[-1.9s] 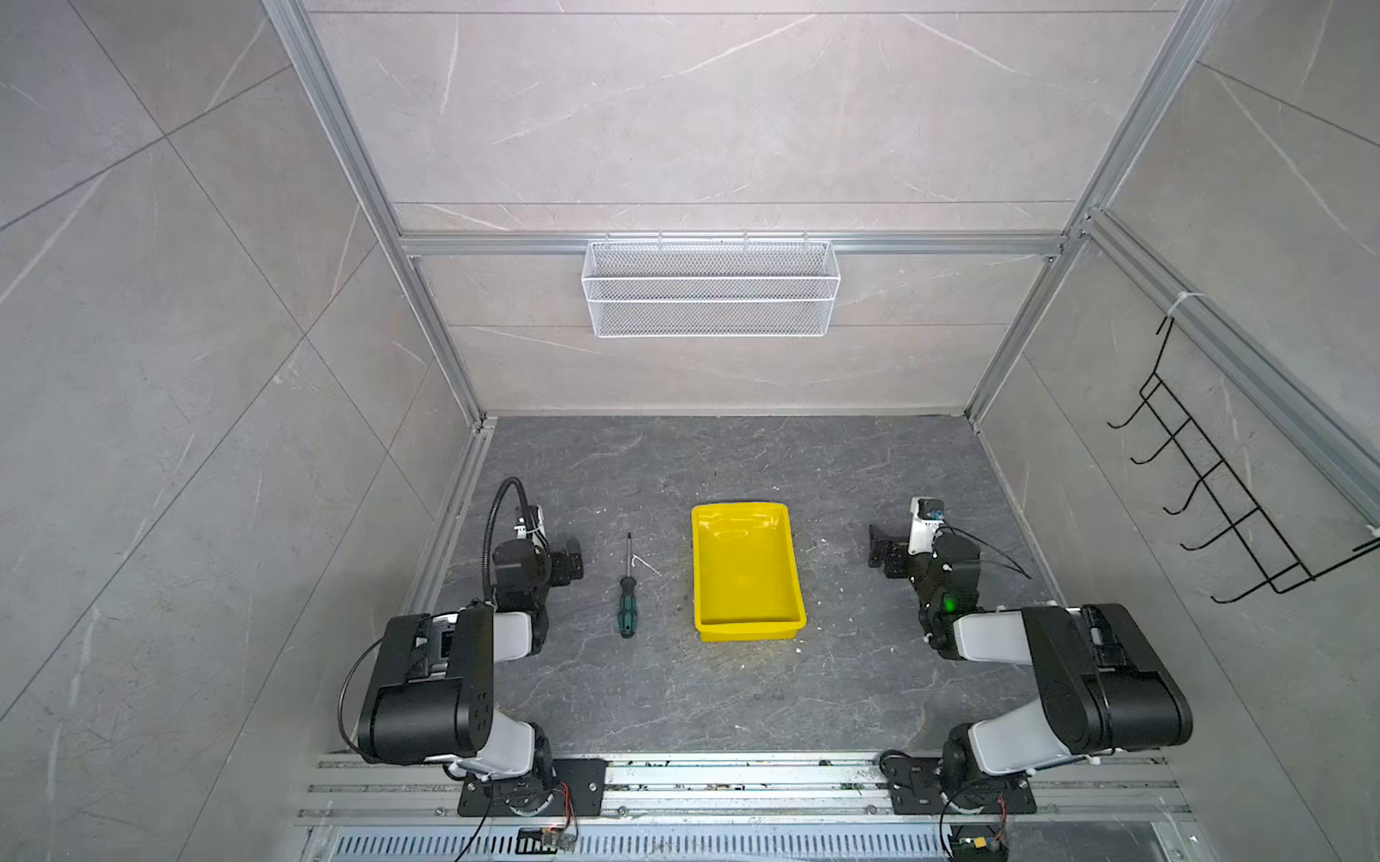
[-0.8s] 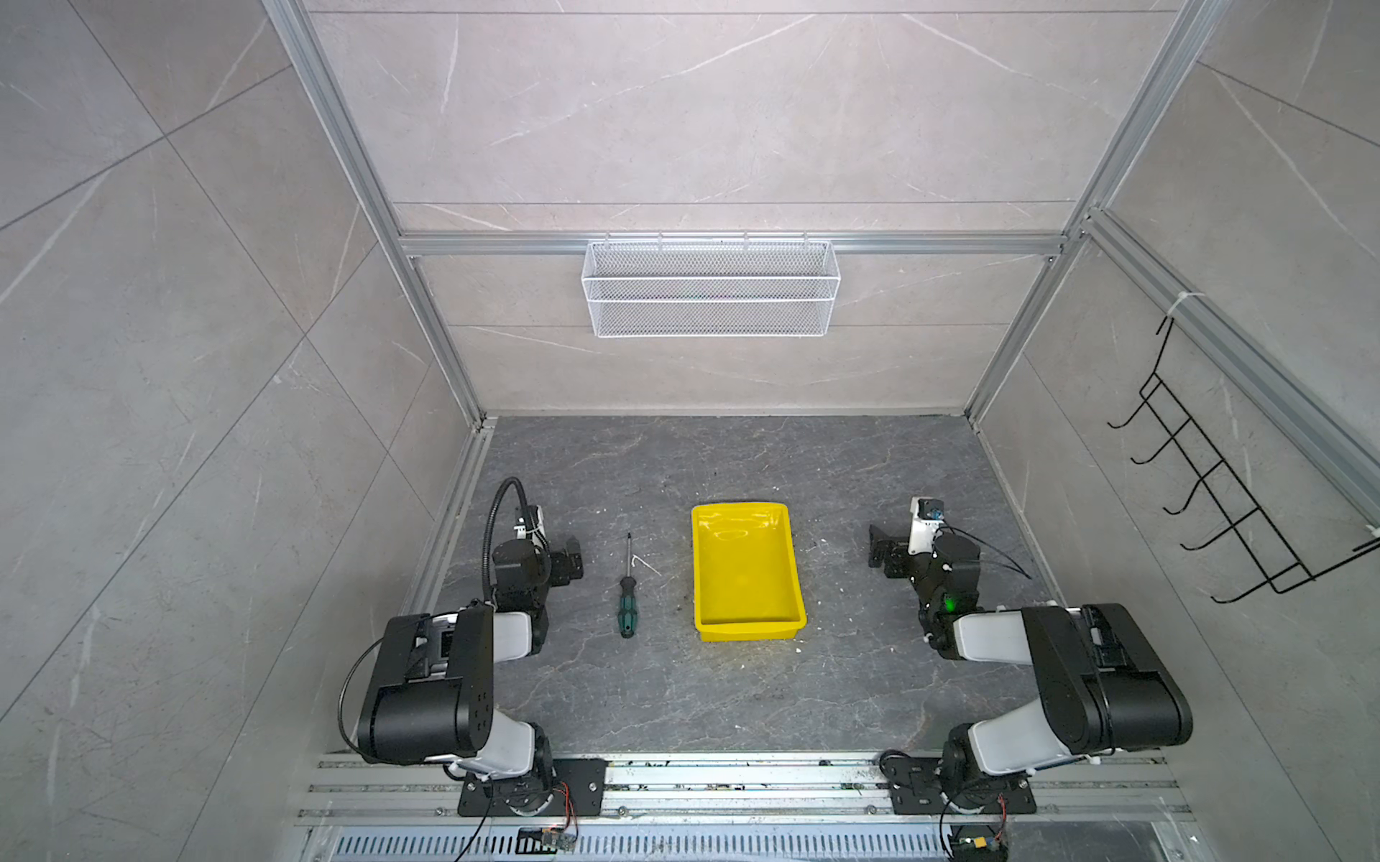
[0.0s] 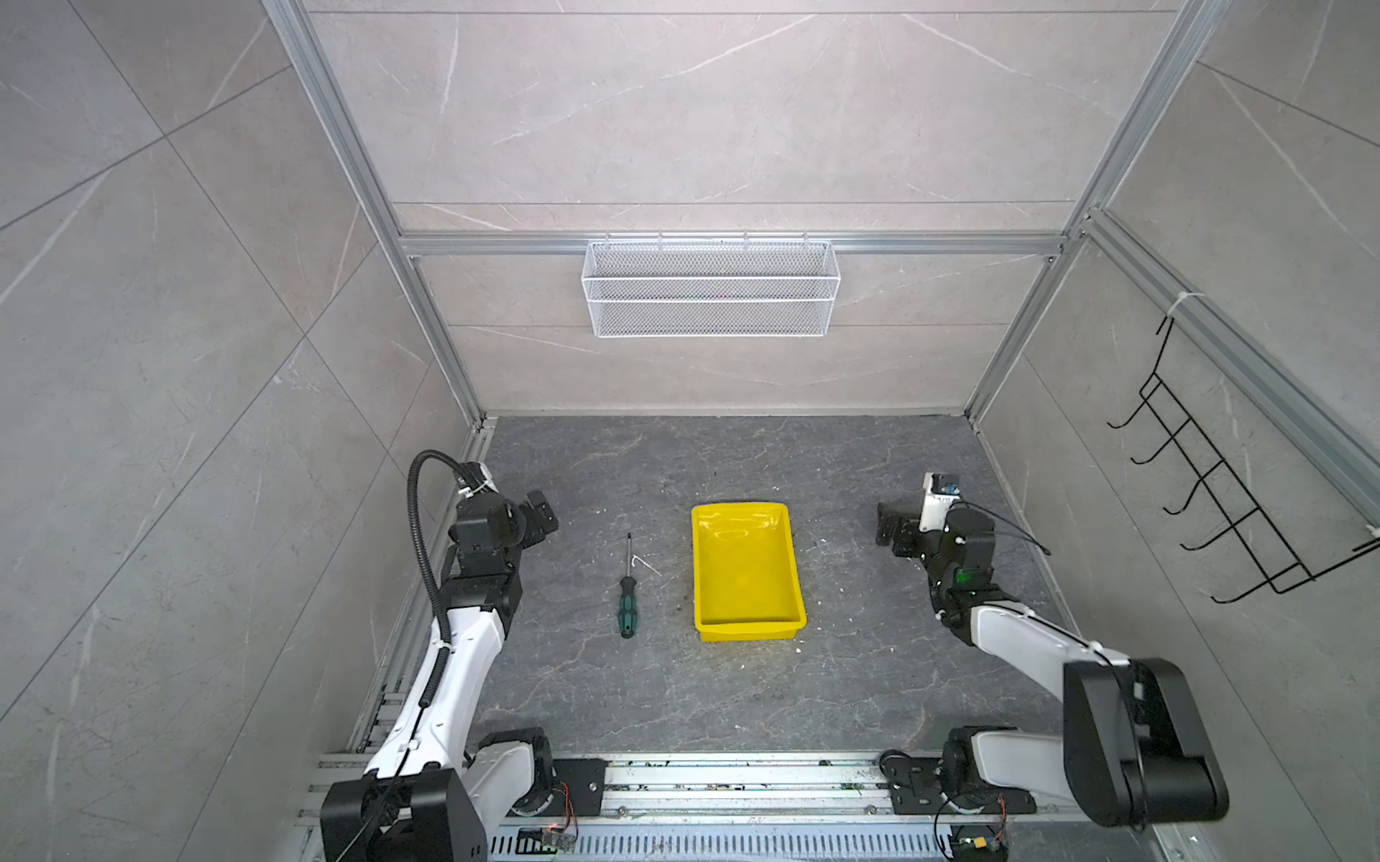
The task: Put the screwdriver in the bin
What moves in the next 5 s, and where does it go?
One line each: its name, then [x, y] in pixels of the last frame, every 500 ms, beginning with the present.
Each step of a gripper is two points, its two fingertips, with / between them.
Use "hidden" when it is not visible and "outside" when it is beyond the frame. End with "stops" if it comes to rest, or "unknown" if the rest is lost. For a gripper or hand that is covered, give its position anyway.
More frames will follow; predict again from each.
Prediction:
green-handled screwdriver: [627, 588] [627, 588] [627, 588] [627, 588] [627, 588] [627, 588] [629, 590] [631, 593] [632, 593] [635, 571] [699, 555]
robot's left gripper: [484, 514]/[537, 491] [514, 553]/[563, 522] [597, 599]/[649, 581] [606, 607]/[650, 595] [621, 600]/[651, 592] [621, 613]/[644, 607] [624, 614]/[640, 610] [624, 614]/[641, 610] [619, 615]/[636, 610] [619, 597]/[637, 593] [691, 560]/[710, 559]
robot's right gripper: [880, 506]/[931, 509] [820, 489]/[868, 482] [775, 535]/[815, 520] [770, 559]/[803, 542] [774, 554]/[803, 540] [776, 555]/[805, 540] [776, 554]/[805, 540] [775, 548]/[804, 537] [774, 547]/[802, 536] [774, 547]/[802, 536] [786, 550]/[816, 536]

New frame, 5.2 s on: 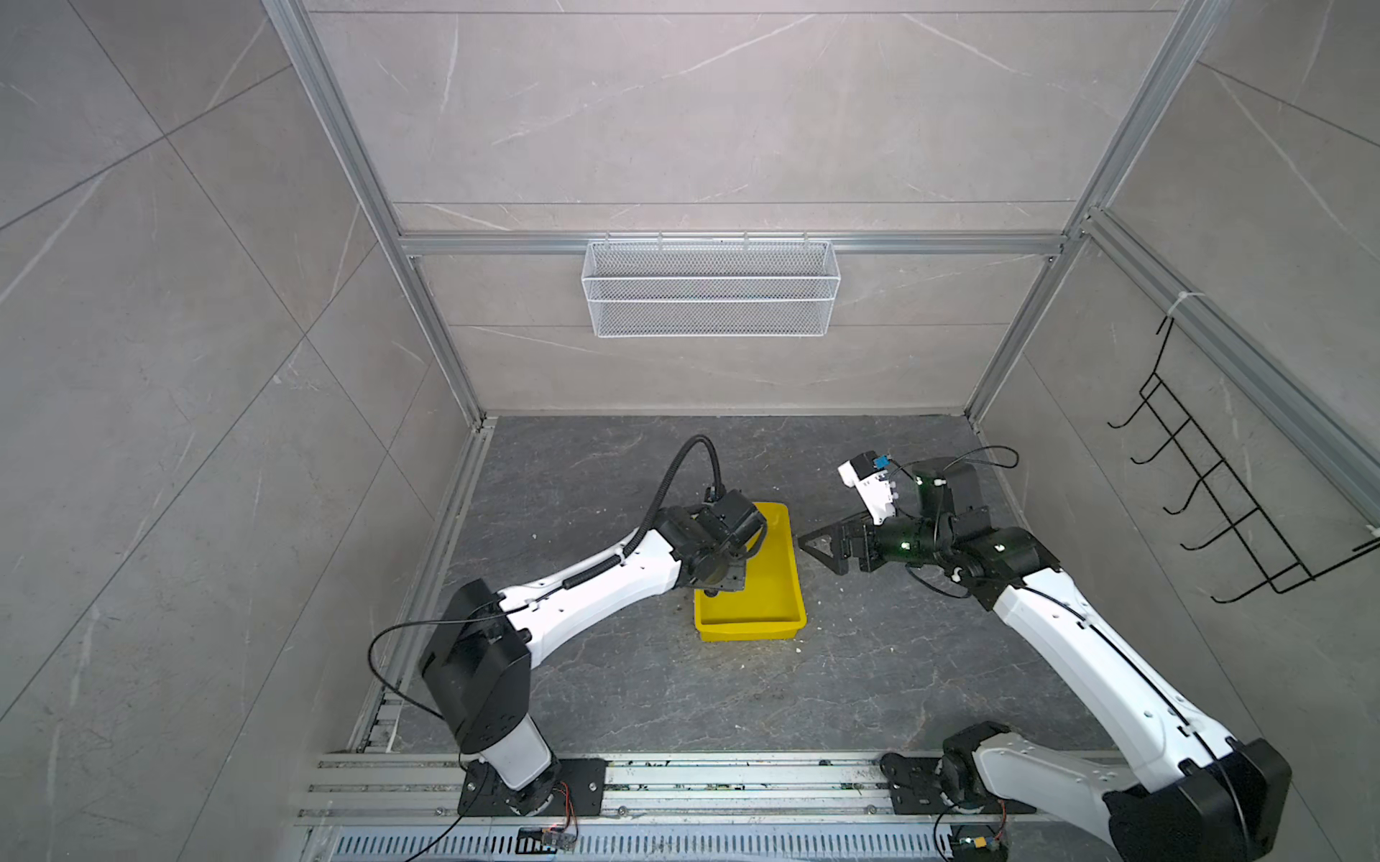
green-handled screwdriver: [724, 550] [743, 564] [751, 577] stops
robot's left gripper: [712, 566]/[730, 567] [737, 580]/[754, 581] [743, 598]/[760, 599] [752, 591]/[769, 592] [747, 595]/[770, 596] [743, 585]/[780, 588] [731, 548]/[782, 551] [642, 515]/[695, 509] [564, 529]/[620, 516] [542, 549]/[600, 540] [512, 558]/[571, 549]
robot's right gripper: [800, 542]/[834, 528] [824, 551]/[865, 541] [839, 563]/[884, 554] [839, 567]/[884, 558] [839, 568]/[884, 560] [843, 568]/[888, 559] [845, 568]/[890, 559] [867, 559]/[918, 553] [873, 538]/[922, 541] [914, 486]/[950, 507] [906, 511]/[952, 529]

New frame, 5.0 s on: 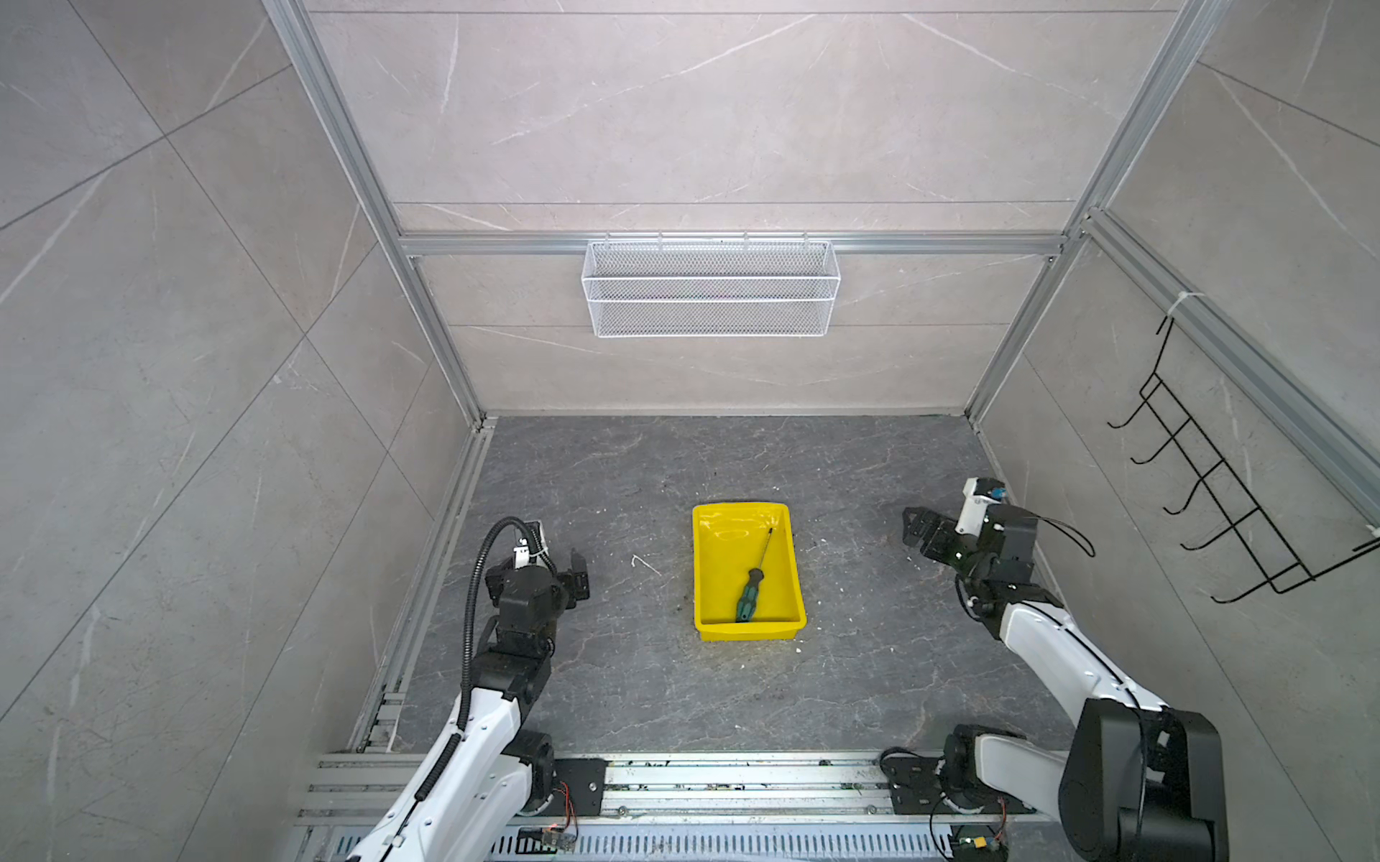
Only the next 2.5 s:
robot's right gripper: [906, 511]/[952, 529] [889, 514]/[942, 523] [884, 517]/[936, 523] [873, 528]/[923, 530] stops

